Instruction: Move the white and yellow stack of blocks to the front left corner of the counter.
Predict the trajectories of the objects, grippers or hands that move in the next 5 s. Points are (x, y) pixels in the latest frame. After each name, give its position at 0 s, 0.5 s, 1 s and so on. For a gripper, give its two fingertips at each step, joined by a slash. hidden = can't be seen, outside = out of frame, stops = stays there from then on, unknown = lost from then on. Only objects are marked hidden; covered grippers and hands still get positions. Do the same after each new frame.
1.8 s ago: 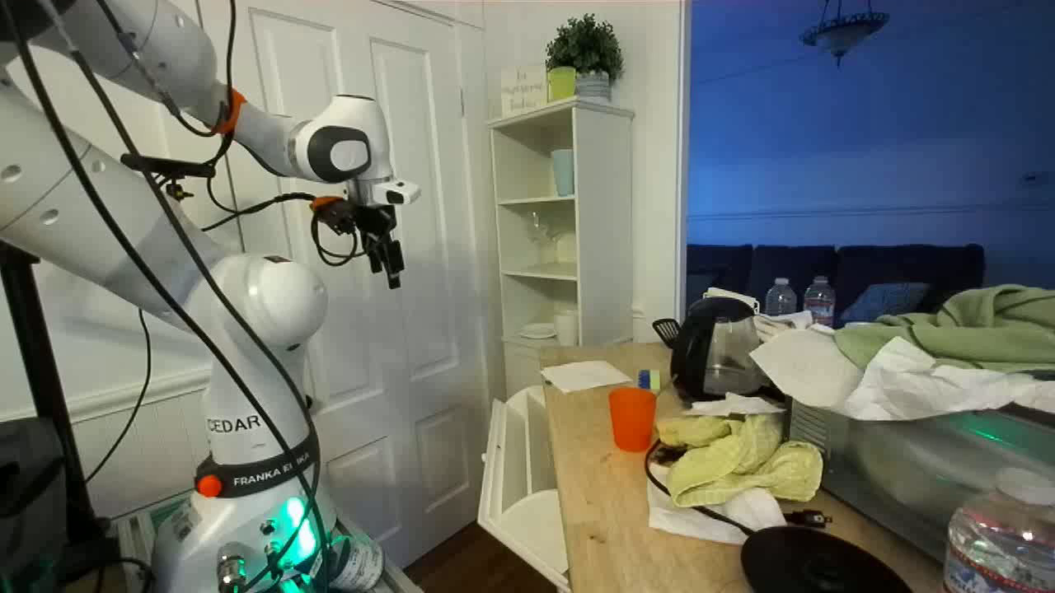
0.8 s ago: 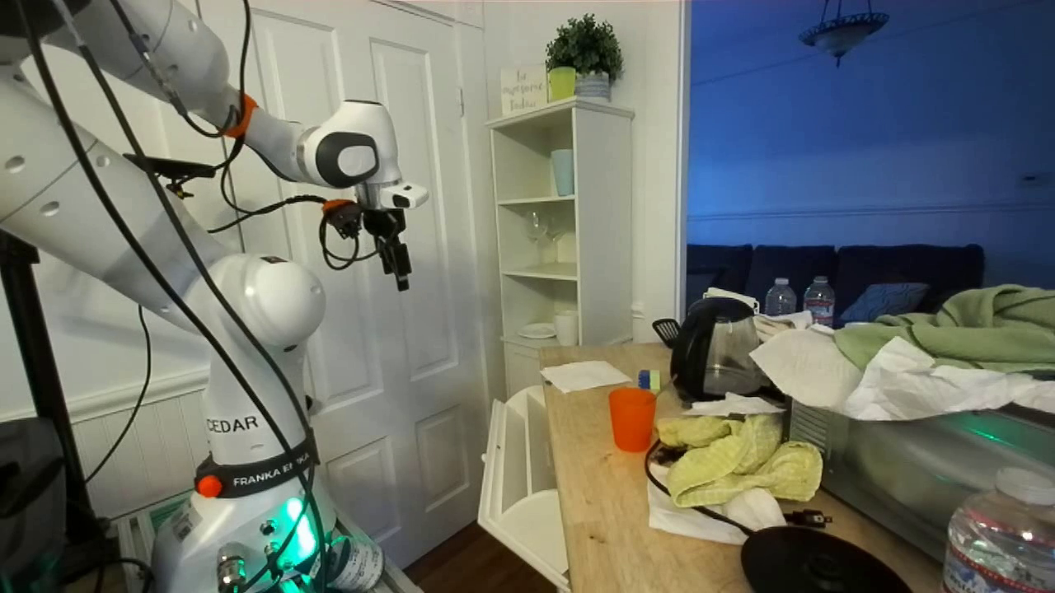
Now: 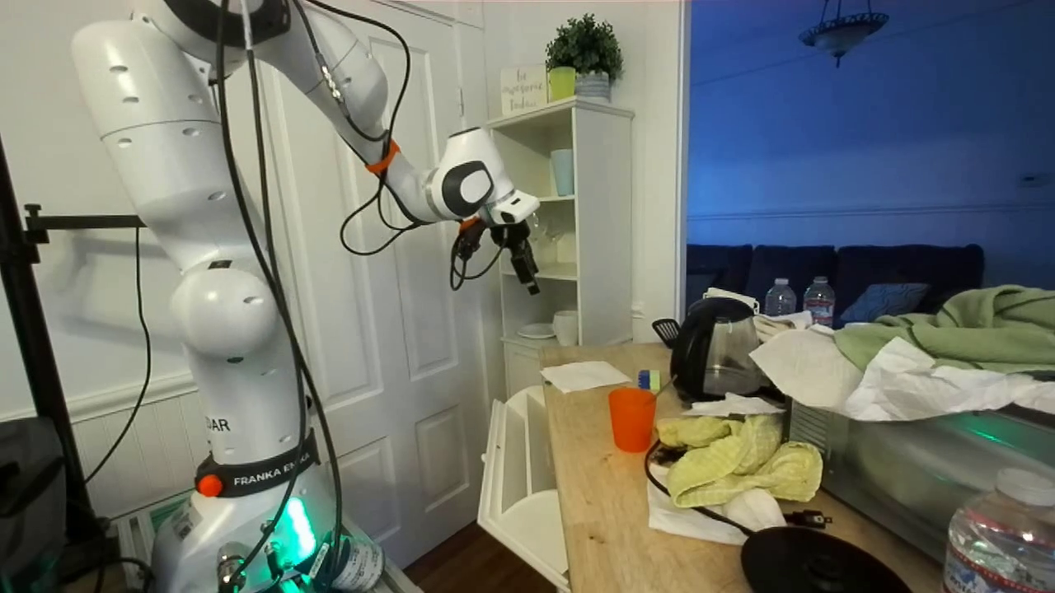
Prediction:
gripper: (536, 292)/(535, 273) (564, 300)/(572, 281) (565, 319)/(579, 298) (566, 318)/(579, 297) (572, 324)/(585, 304) (595, 346)/(605, 326) (617, 360)/(623, 341) (633, 366)/(639, 349) (641, 375)/(646, 359) (638, 379)/(644, 364) (641, 383)/(645, 372)

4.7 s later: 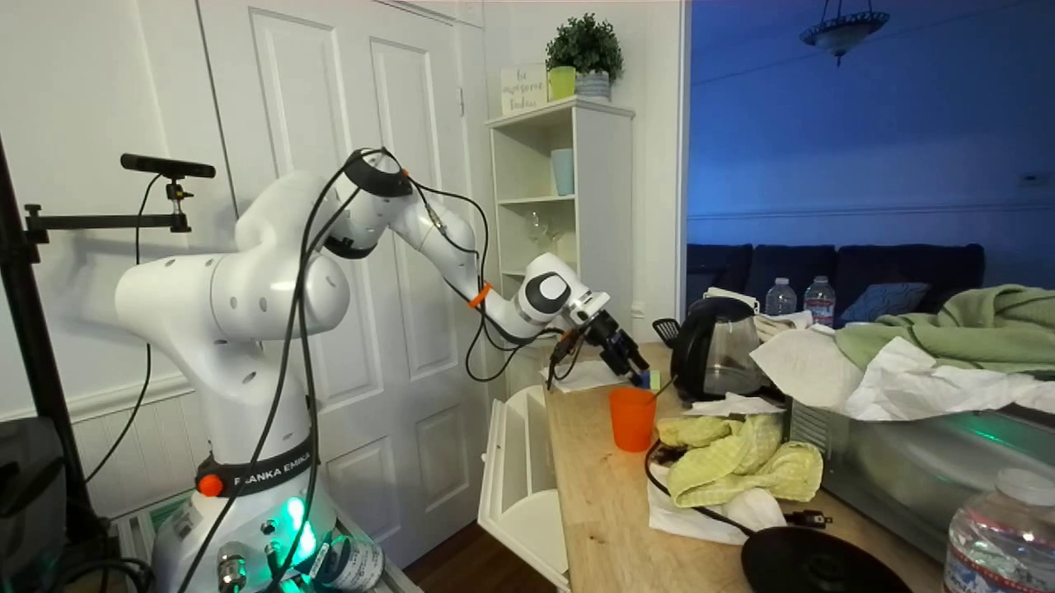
blue and yellow block stack: (649, 381) (642, 376) (635, 371) (617, 354) (600, 337) (587, 327) (583, 327) (572, 325) (576, 329) (577, 339) (576, 344)
gripper: (638, 381)/(643, 367) (643, 382)/(645, 375) (627, 372)/(632, 367) (590, 344)/(599, 341) (588, 334)/(598, 332) (580, 322)/(590, 320) (576, 327)/(587, 325) (563, 322)/(573, 320) (566, 327)/(577, 325) (568, 339)/(578, 337) (566, 343)/(576, 341)

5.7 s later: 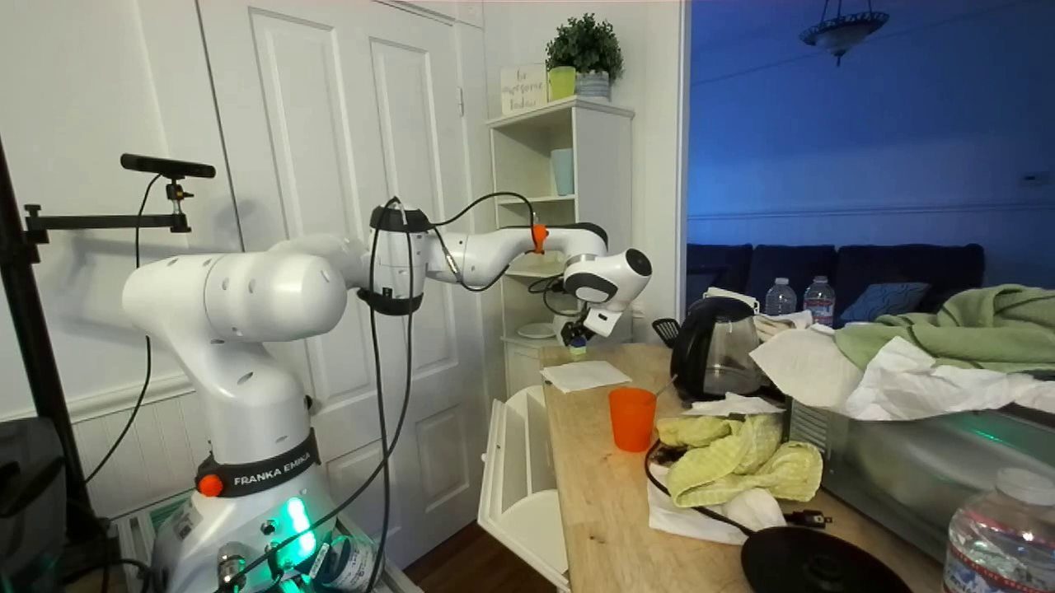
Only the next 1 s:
gripper: (563, 344)/(583, 339) (559, 323)/(582, 317) (561, 308)/(580, 302)

